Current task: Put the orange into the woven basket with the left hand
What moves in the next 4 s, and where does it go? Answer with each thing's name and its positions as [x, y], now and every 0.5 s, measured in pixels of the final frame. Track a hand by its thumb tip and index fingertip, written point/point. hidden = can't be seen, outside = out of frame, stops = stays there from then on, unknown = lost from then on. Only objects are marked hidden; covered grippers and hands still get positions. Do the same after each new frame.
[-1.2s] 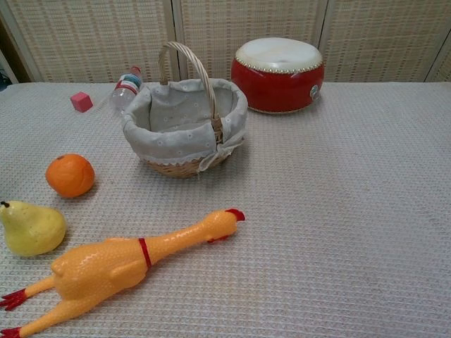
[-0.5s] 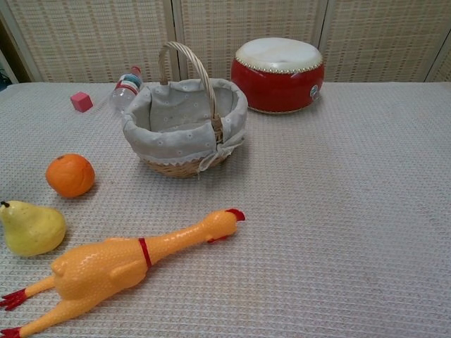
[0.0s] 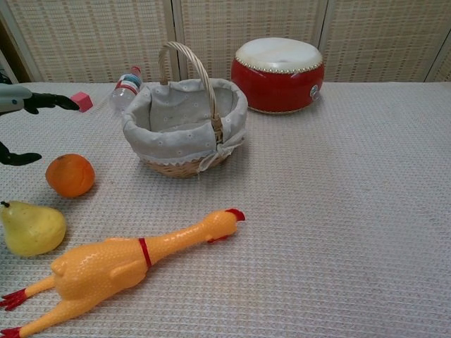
orange: [70, 175] [70, 175] [70, 175] [67, 155] [61, 104] [88, 73] [139, 87] [173, 124] [175, 134]
left robot hand: [40, 156]/[78, 108] [59, 179]/[94, 134] [63, 187]/[94, 150] [63, 166]/[85, 138] [61, 115]/[74, 84] [88, 84]/[99, 51] [139, 98]/[151, 66] [171, 118]/[182, 80] [138, 103]/[149, 55]

